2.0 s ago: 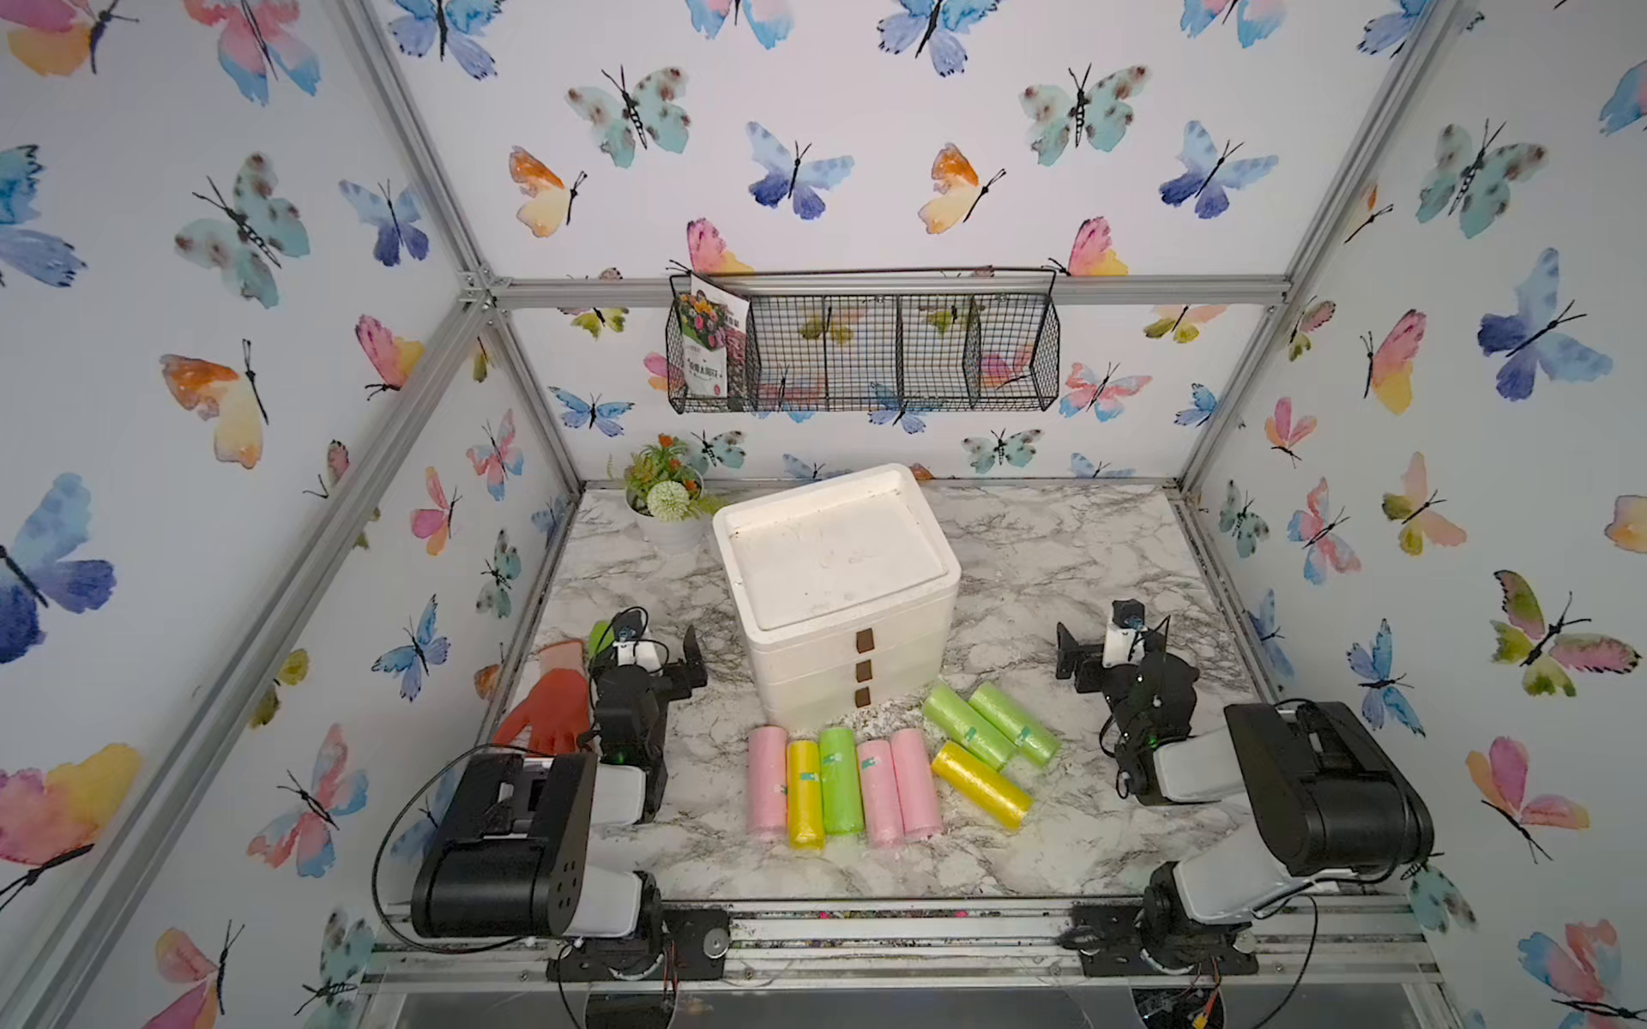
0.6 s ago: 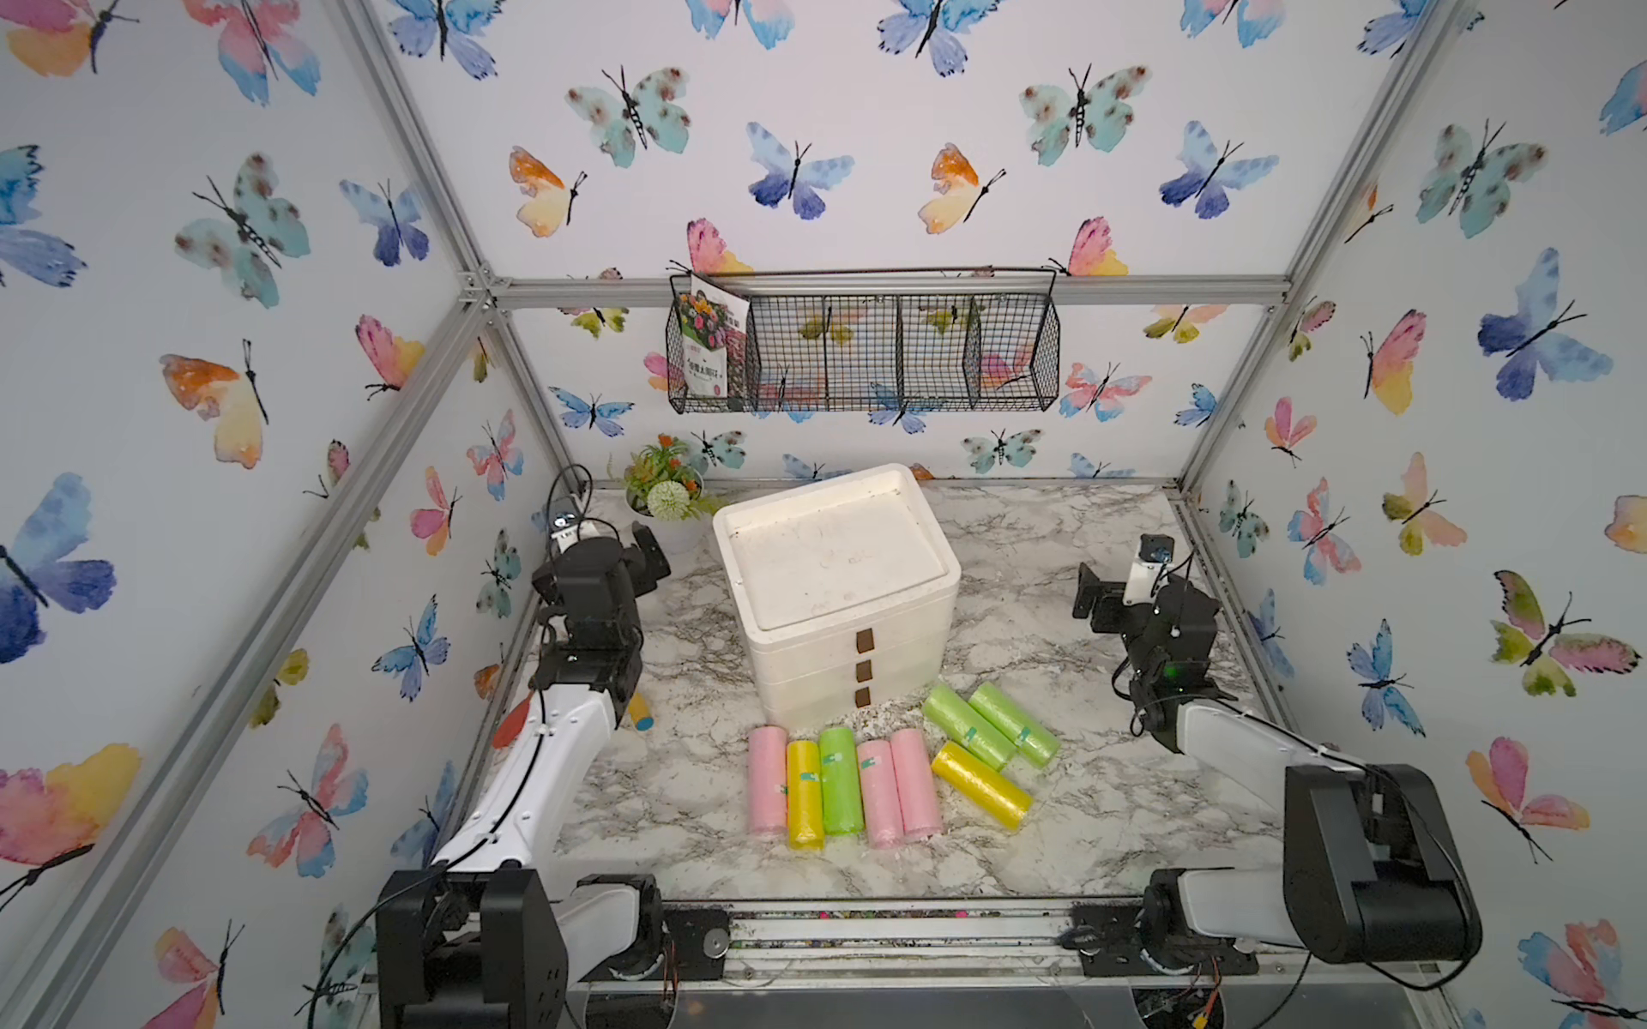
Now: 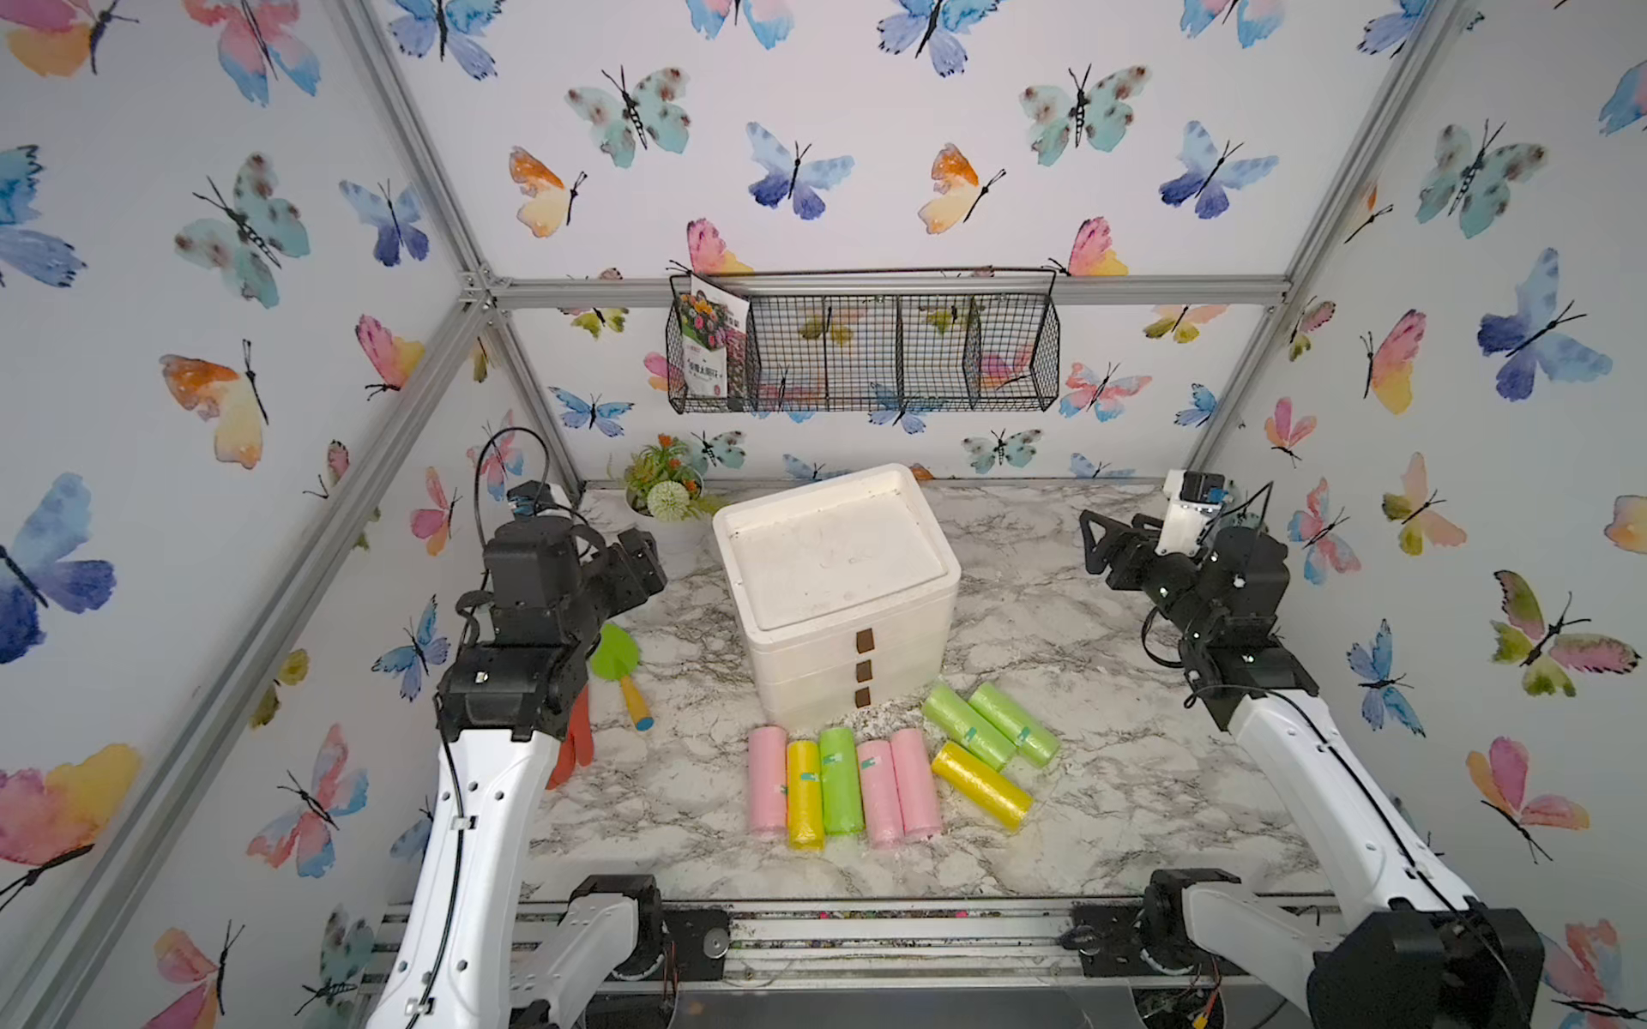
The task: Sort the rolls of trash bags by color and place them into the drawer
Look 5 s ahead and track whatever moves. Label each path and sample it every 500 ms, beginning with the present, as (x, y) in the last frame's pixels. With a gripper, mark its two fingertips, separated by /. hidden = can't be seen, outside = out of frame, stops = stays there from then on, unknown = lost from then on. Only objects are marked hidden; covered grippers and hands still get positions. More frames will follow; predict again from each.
white top drawer: (839, 587) (839, 587) (839, 587) (839, 587) (839, 587) (839, 587) (839, 587) (838, 588) (833, 580) (826, 558) (824, 551)
white middle drawer: (841, 623) (841, 623) (841, 623) (841, 623) (841, 623) (841, 623) (841, 623) (839, 624) (834, 616) (828, 594) (827, 587)
left gripper: (594, 533)/(646, 533) (648, 525)/(695, 535) (697, 507)/(737, 530) (727, 497)/(768, 524) (694, 499)/(733, 522) (710, 504)/(751, 533) (713, 511)/(750, 548) (715, 506)/(751, 543) (716, 502)/(751, 539) stops
right gripper: (1083, 514)/(1176, 512) (1040, 579)/(1099, 574) (1005, 596)/(1059, 590) (994, 605)/(1045, 597) (996, 605)/(1047, 597) (992, 605)/(1043, 597) (982, 611)/(1033, 601) (983, 610)/(1032, 602) (983, 611)/(1032, 603) (981, 616)/(1030, 606) (948, 637)/(996, 625)

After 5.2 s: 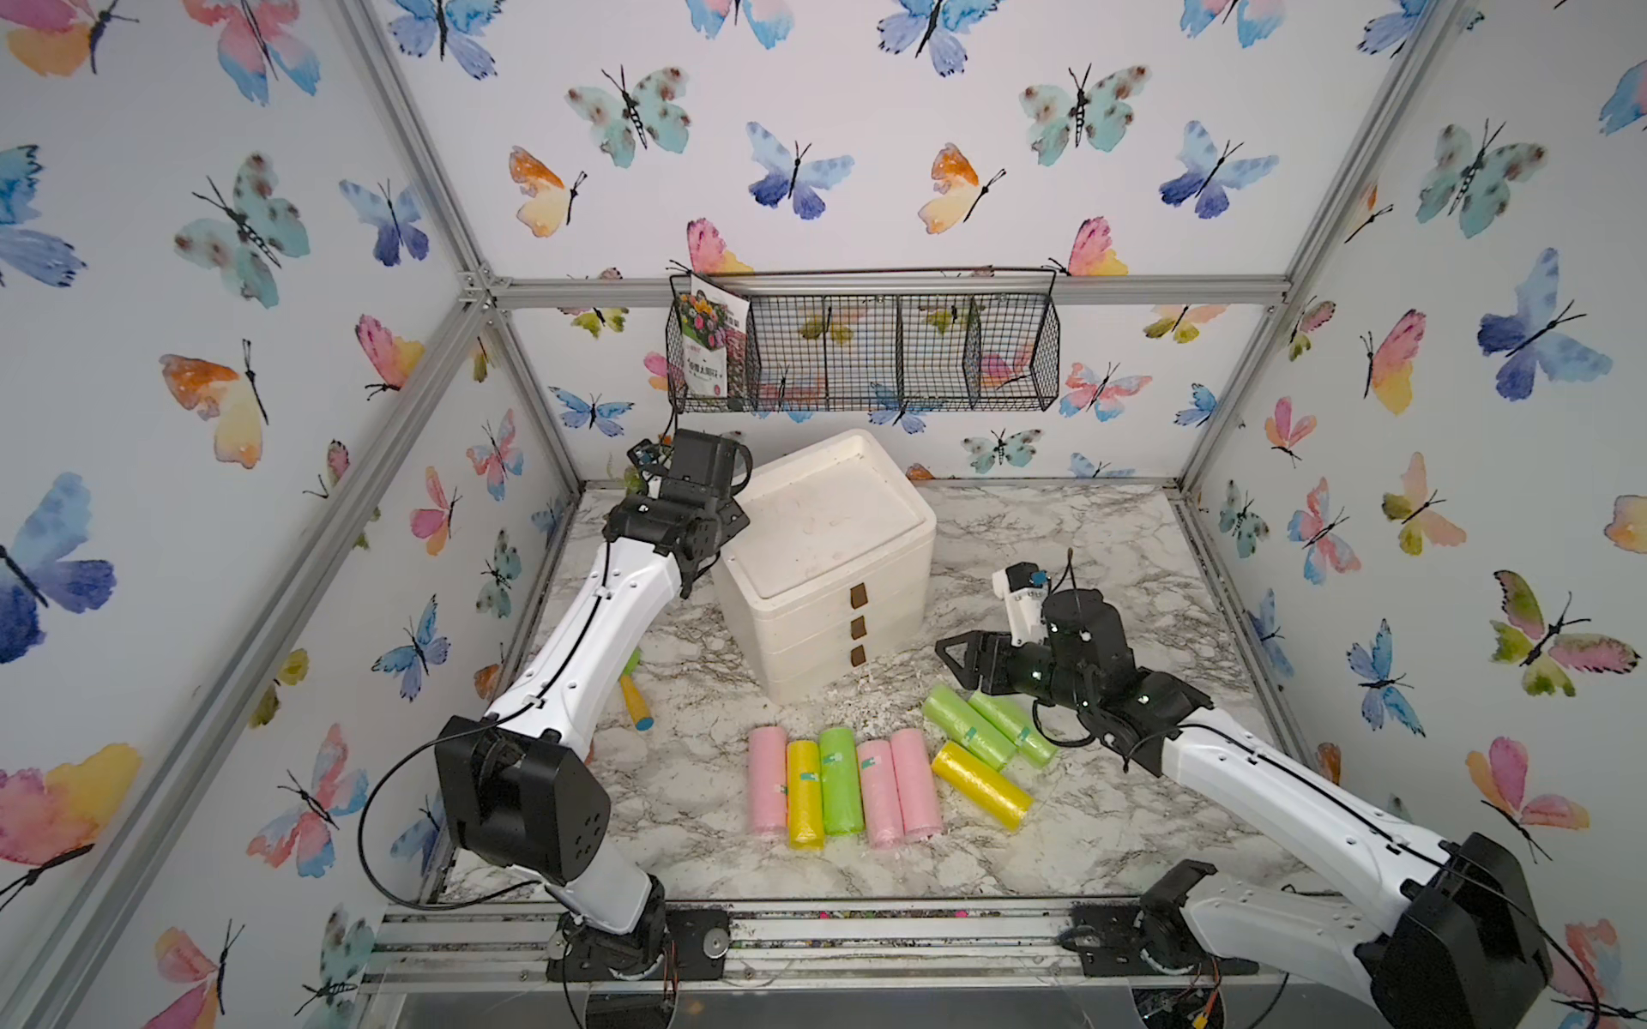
white top drawer: (823, 548) (823, 548) (823, 548) (823, 548) (823, 548) (823, 548) (825, 548) (834, 558) (852, 581) (863, 597) (869, 599)
right gripper: (934, 646)/(983, 633) (905, 631)/(950, 619) (876, 616)/(917, 605) (859, 609)/(895, 598) (853, 607)/(882, 596) (851, 604)/(869, 595) (857, 601)/(866, 597) (871, 612)/(879, 609) (896, 640)/(904, 637) (917, 663)/(927, 660) (928, 687)/(963, 680)

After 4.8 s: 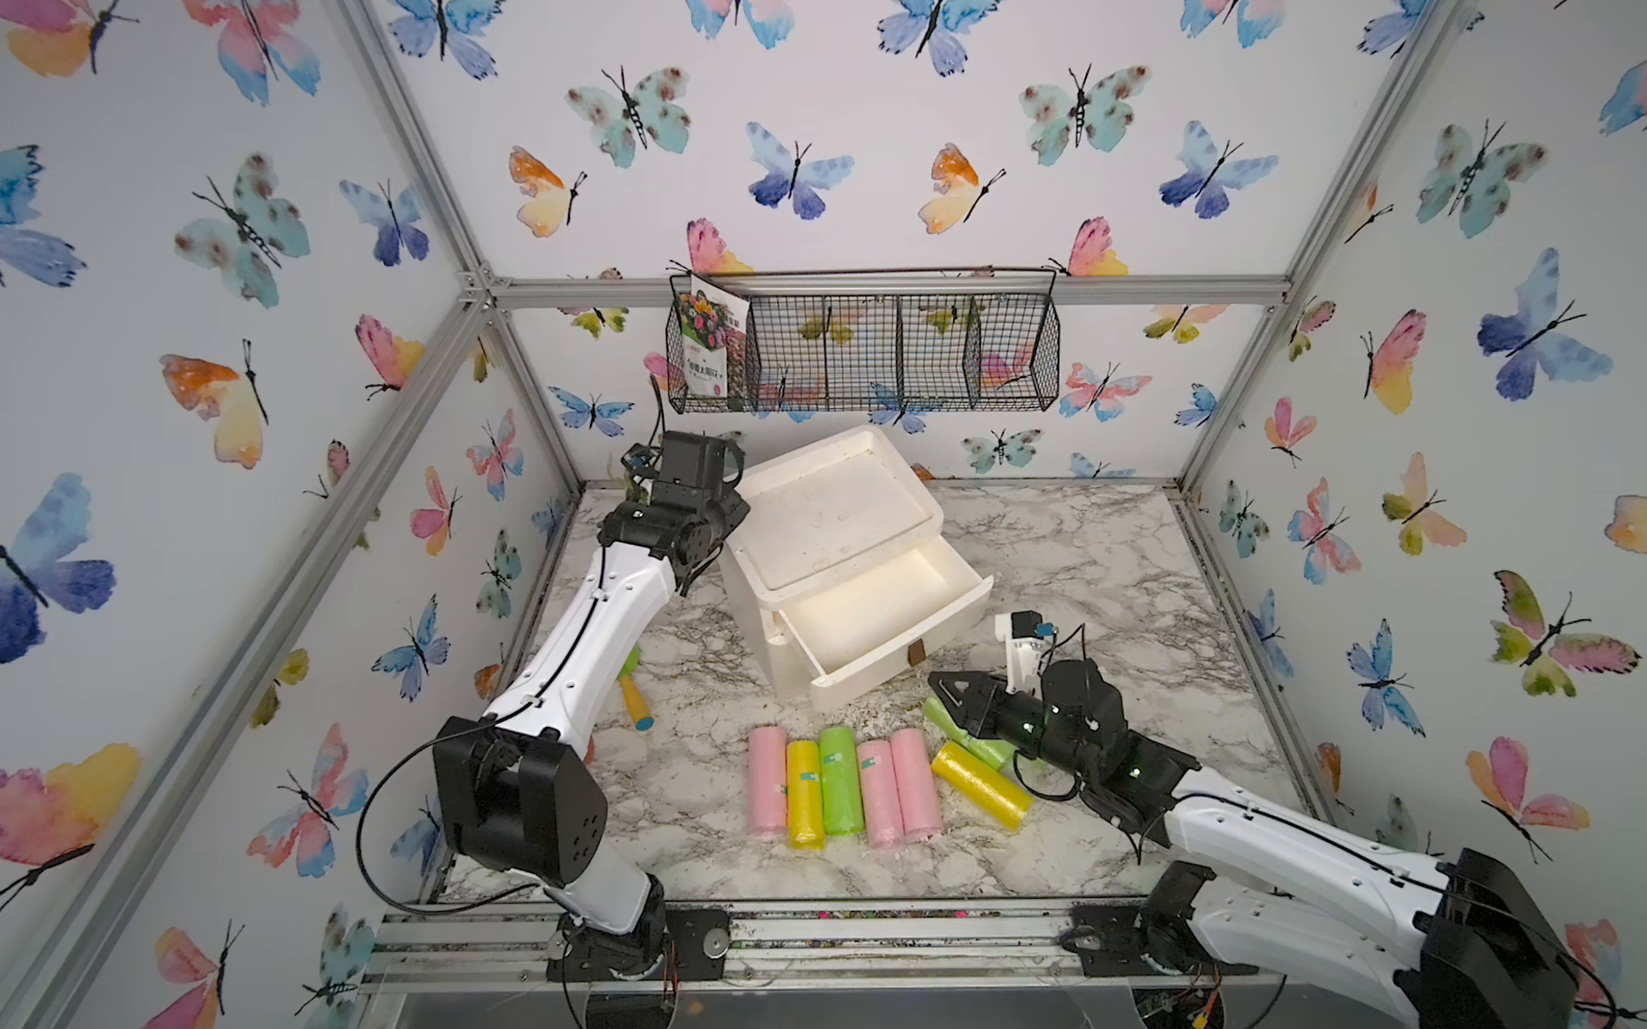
yellow trash bag roll: (980, 782) (980, 782) (980, 783) (979, 786) (979, 786) (976, 765) (954, 669) (927, 601) (908, 593) (895, 596) (885, 601)
right gripper: (926, 677)/(944, 671) (938, 708)/(986, 697) (960, 755)/(1012, 735) (967, 793)/(1015, 768) (959, 800)/(1004, 775) (957, 773)/(998, 756) (928, 666)/(982, 656) (904, 592)/(954, 593) (892, 577)/(931, 600) (839, 634)/(885, 648) (779, 710)/(834, 706)

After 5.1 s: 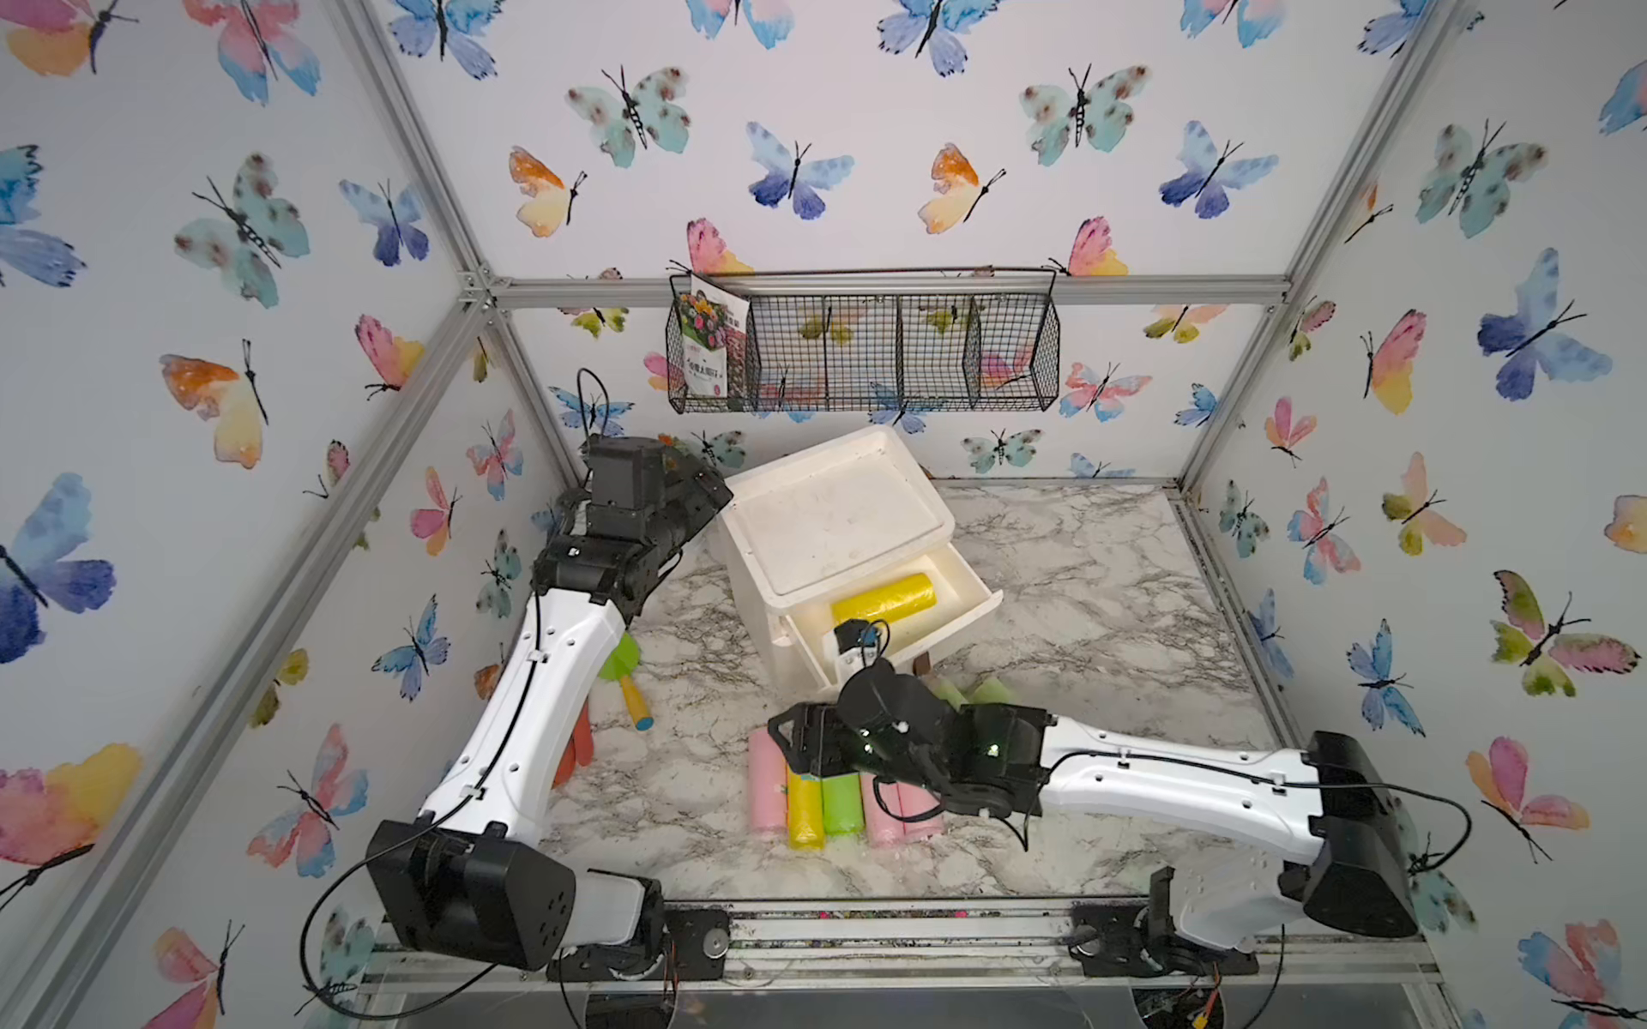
yellow trash bag roll: (806, 792) hidden (806, 797) (803, 795) (803, 795) (803, 795) (797, 794) (786, 765) (854, 627) (906, 579) (884, 585)
right gripper: (767, 725)/(823, 718) (777, 805)/(830, 800) (769, 810)/(826, 805) (775, 800)/(826, 795) (778, 800)/(823, 795) (780, 800)/(823, 795) (773, 800)/(815, 791) (759, 771)/(805, 750) (823, 624)/(880, 616) (886, 563)/(928, 585) (879, 563)/(906, 597)

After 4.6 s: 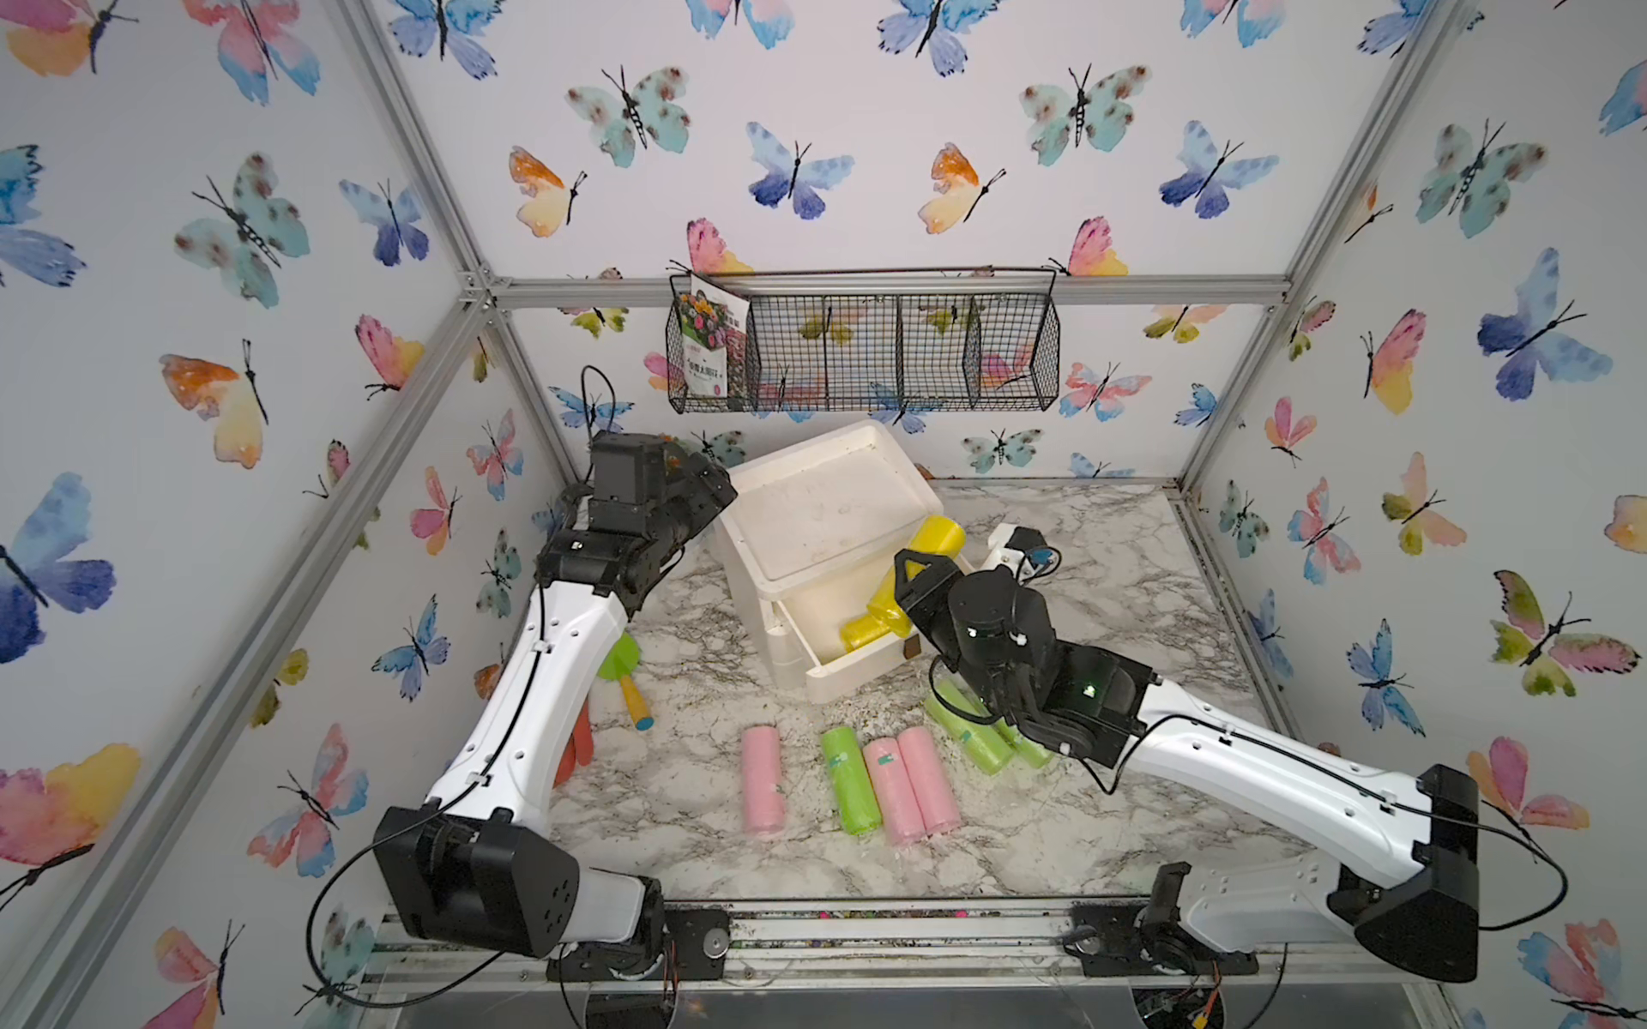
white drawer cabinet: (831, 561) (831, 561) (831, 561) (831, 561) (826, 555) (818, 546) (811, 539) (804, 537) (800, 536) (802, 538) (823, 538)
white top drawer: (865, 594) (865, 594) (865, 594) (865, 594) (856, 589) (844, 581) (831, 574) (818, 570) (809, 561) (804, 541) (826, 520)
yellow trash bag roll: (890, 617) (890, 617) (890, 617) (890, 617) (881, 611) (868, 600) (855, 593) (843, 591) (831, 584) (821, 566) hidden
yellow trash bag roll: (916, 574) (876, 588) (850, 588) (844, 584) (840, 582) (833, 578) (825, 575) (815, 573) (804, 571) (798, 569) hidden
left gripper: (713, 463)/(739, 491) (711, 458)/(739, 488) (710, 454)/(737, 485) (712, 454)/(738, 485) (715, 461)/(742, 494) (719, 469)/(748, 505) (714, 478)/(745, 516) (701, 485)/(732, 523) (699, 480)/(730, 519) (707, 479)/(737, 517) (728, 481)/(759, 520)
right gripper: (898, 556)/(937, 584) (874, 565)/(898, 600) (868, 562)/(891, 609) (908, 623)/(925, 635) (914, 651)/(926, 644) (894, 643)/(905, 637) (881, 636)/(891, 631) (874, 631)/(884, 626) (857, 620)/(867, 614) (831, 601)/(841, 593) (821, 579)/(831, 569)

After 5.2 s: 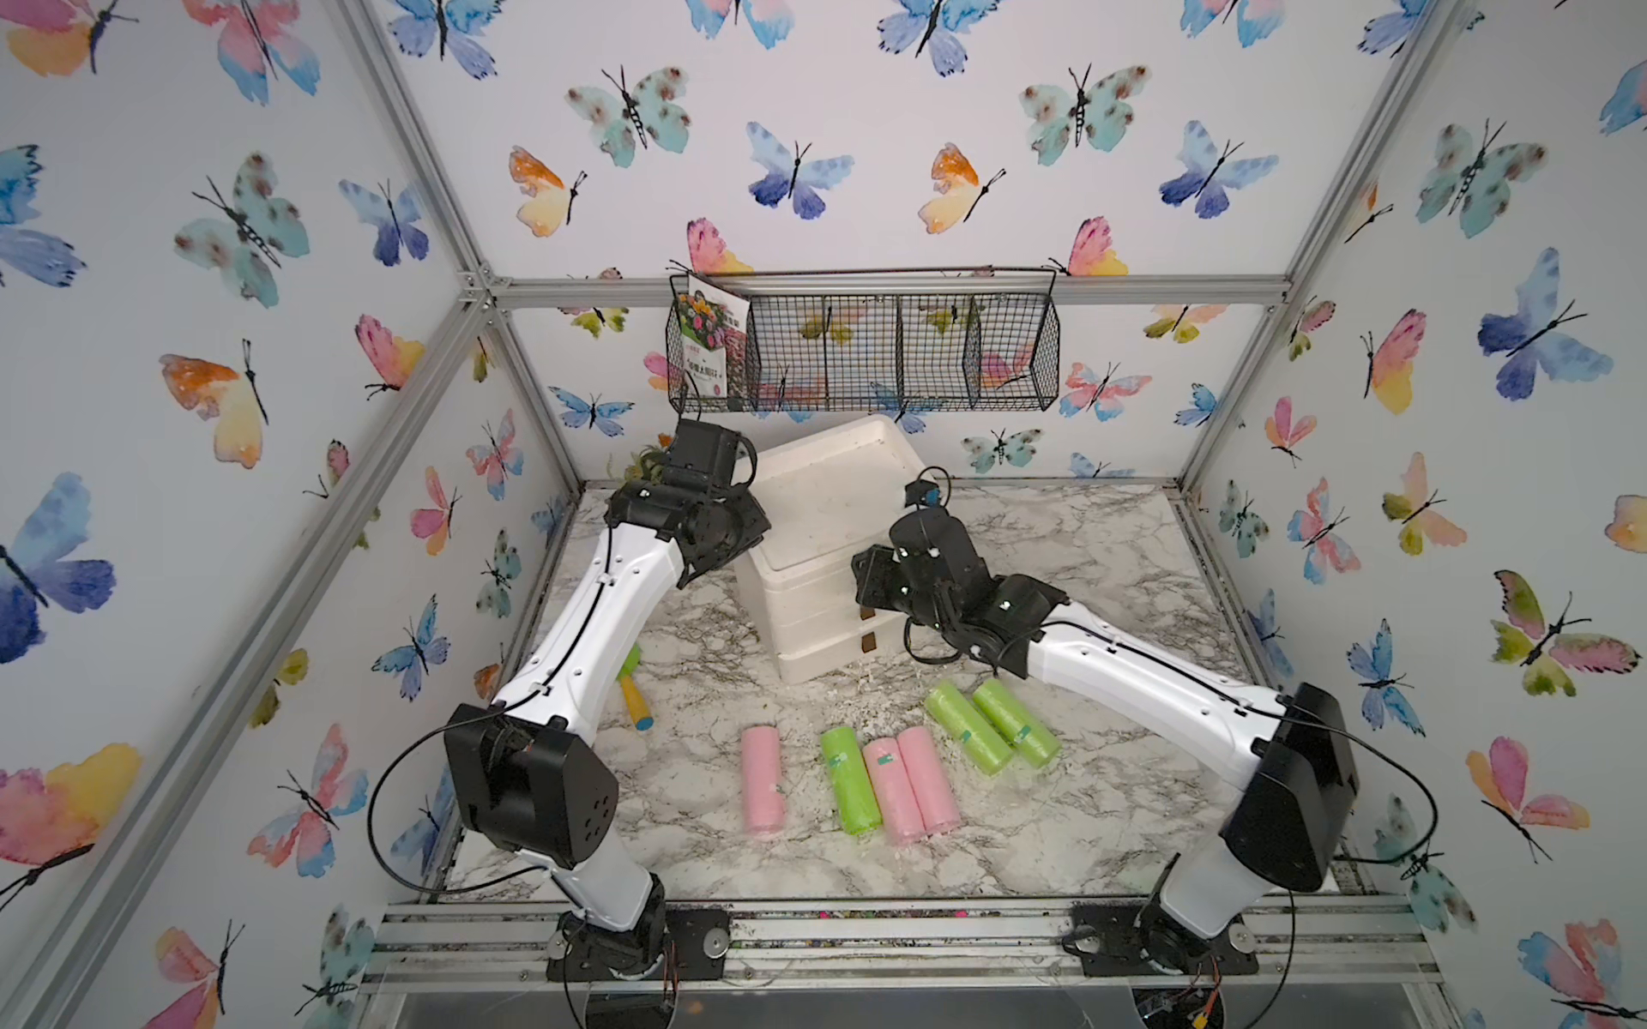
white middle drawer: (836, 566) (847, 579) (847, 579) (847, 579) (847, 579) (847, 579) (847, 579) (860, 594) (878, 614) stops
right gripper: (854, 579)/(862, 558) (903, 648)/(926, 630) (885, 643)/(919, 630) (874, 638)/(904, 627) (870, 633)/(892, 623) (868, 628)/(884, 618) (878, 628)/(887, 622) (895, 643)/(903, 638) (919, 671)/(927, 666) (940, 696)/(959, 686) (959, 721)/(996, 702)

